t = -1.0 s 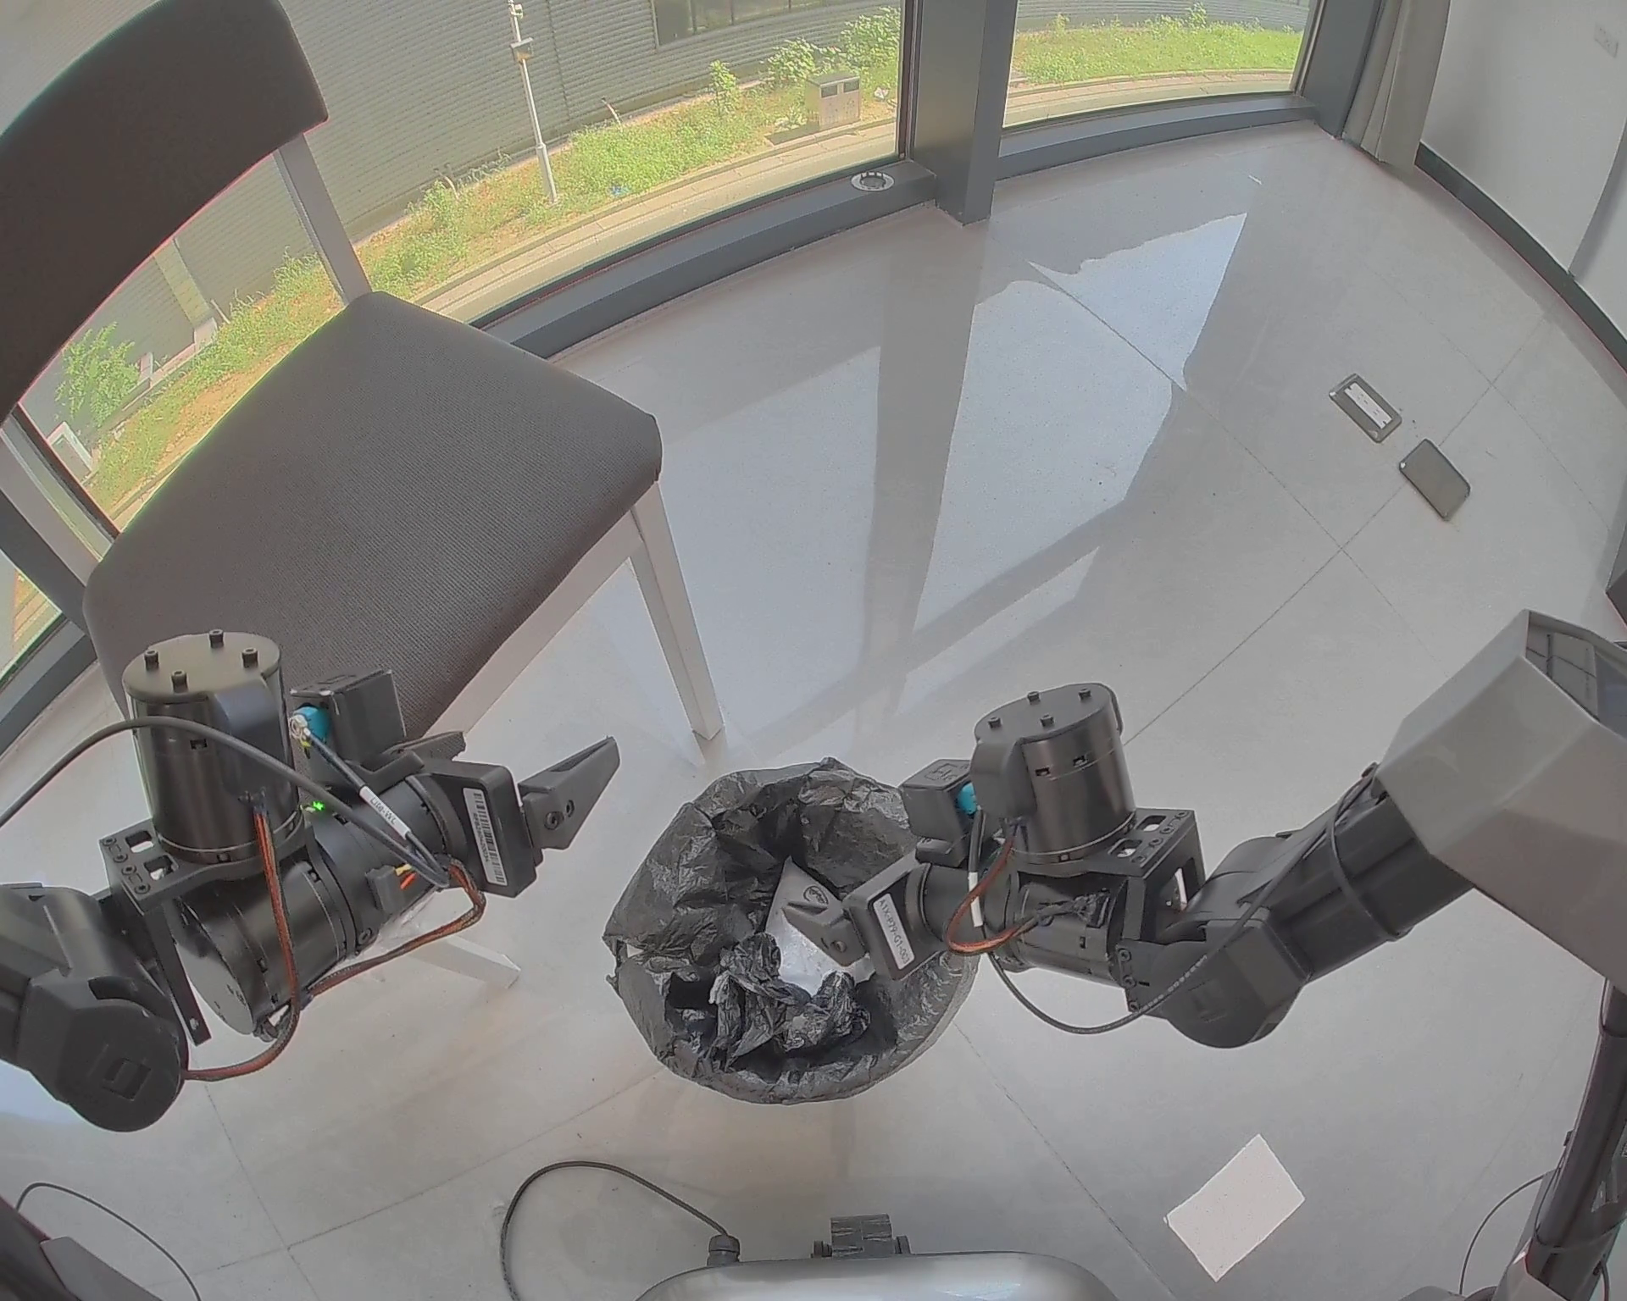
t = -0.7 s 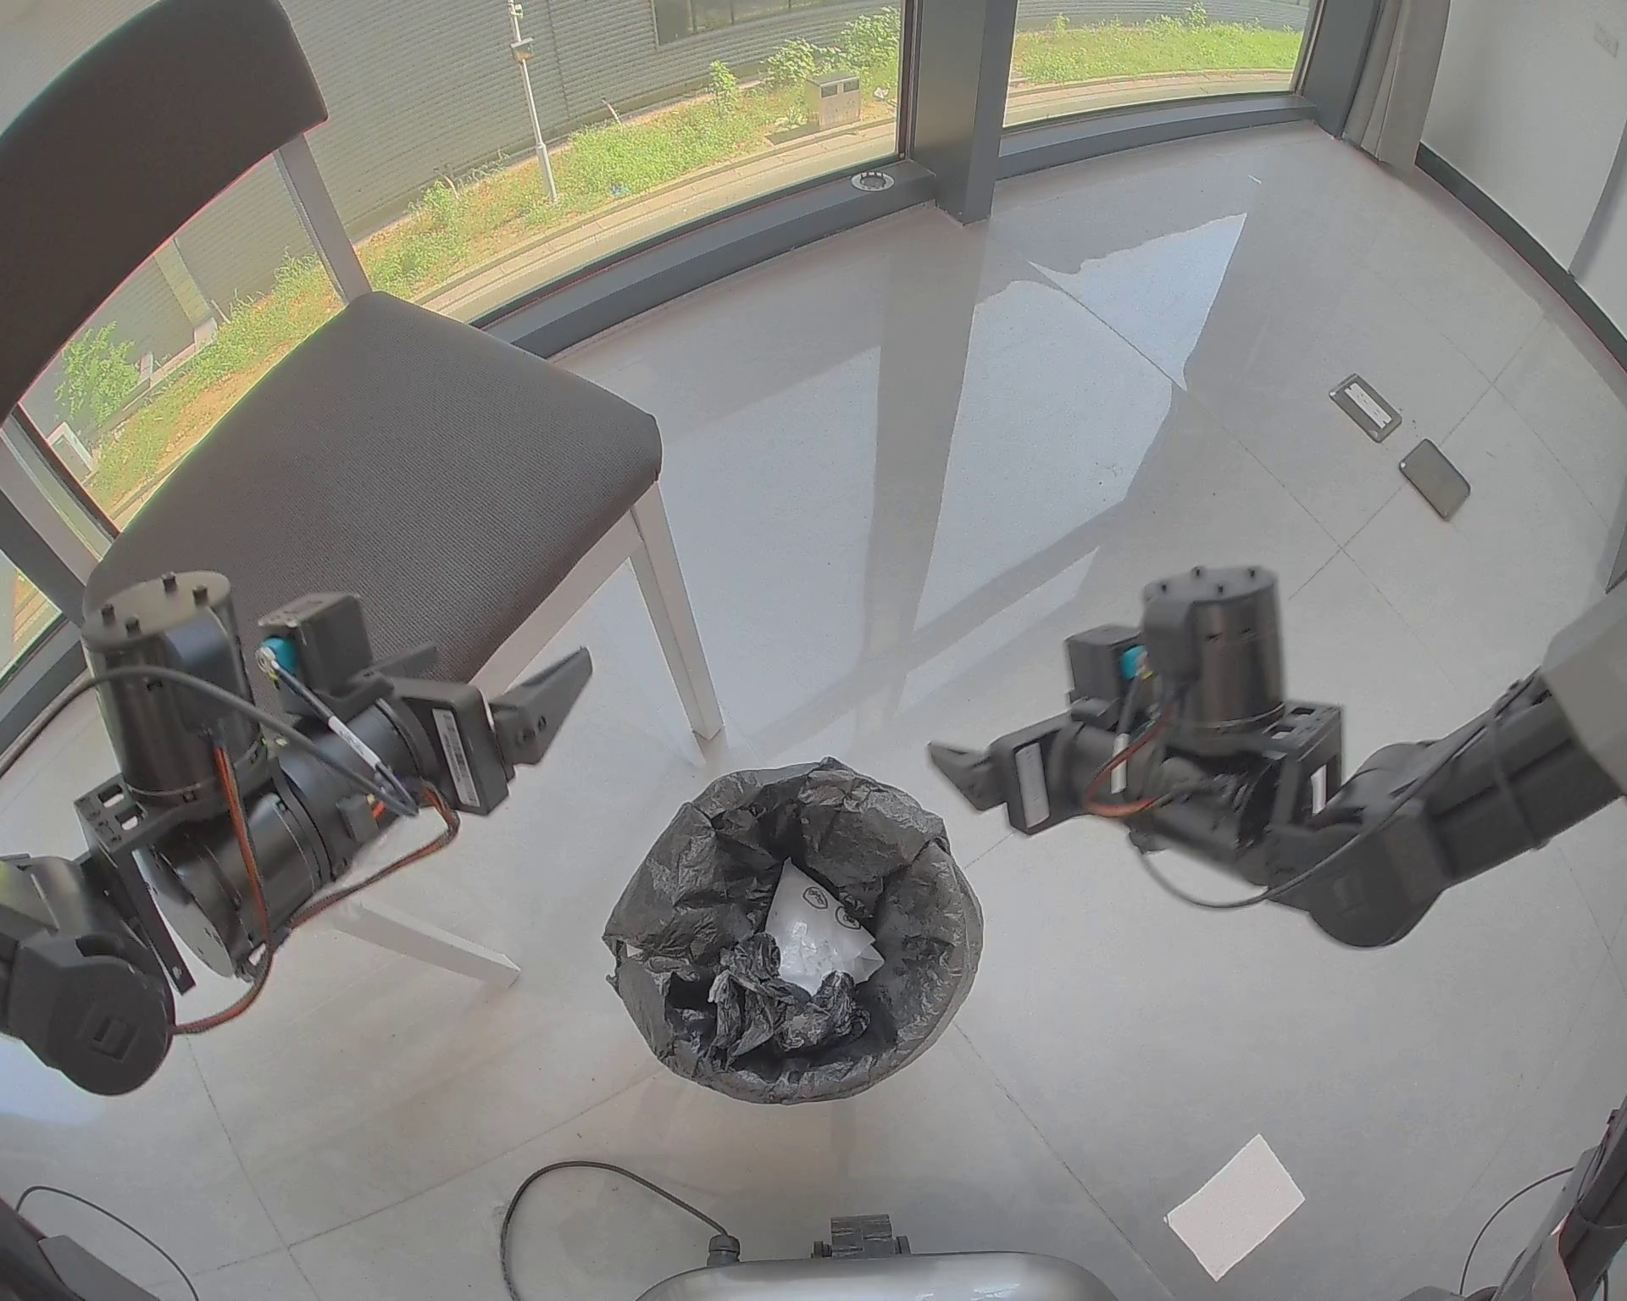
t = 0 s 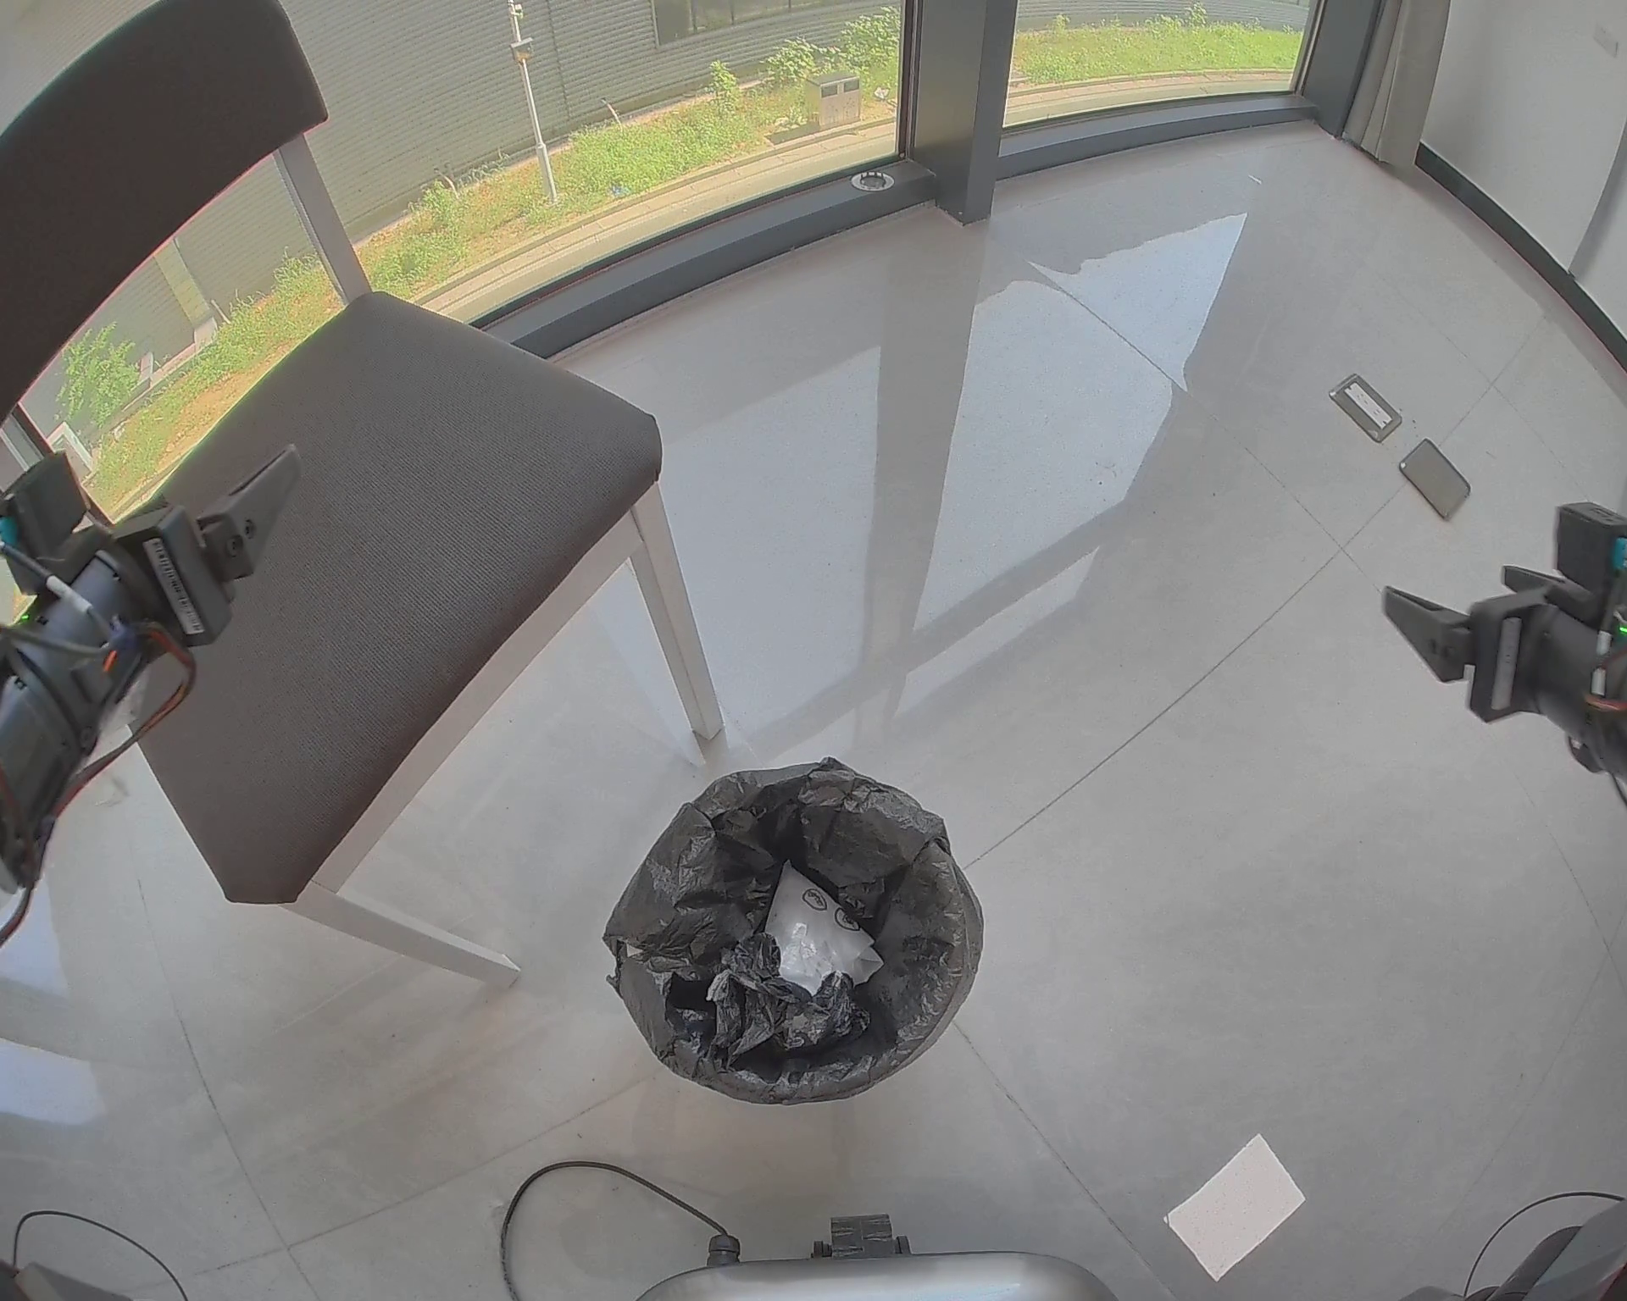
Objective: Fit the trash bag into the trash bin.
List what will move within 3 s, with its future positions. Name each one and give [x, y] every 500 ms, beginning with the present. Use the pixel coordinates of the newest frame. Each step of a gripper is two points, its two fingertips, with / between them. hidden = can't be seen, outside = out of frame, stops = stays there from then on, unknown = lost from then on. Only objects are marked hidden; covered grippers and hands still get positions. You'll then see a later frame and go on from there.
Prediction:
robot's left gripper: [165, 505]/[293, 470] outside/[4, 700] outside outside outside/[71, 1085] [85, 1094]/[203, 1156] [78, 1089]/[193, 1146]
robot's right gripper: [1396, 598]/[1510, 581] outside outside [1570, 1054]/outside [1573, 1050]/outside [1517, 1110]/[1610, 1034] [1524, 1102]/[1612, 1033]

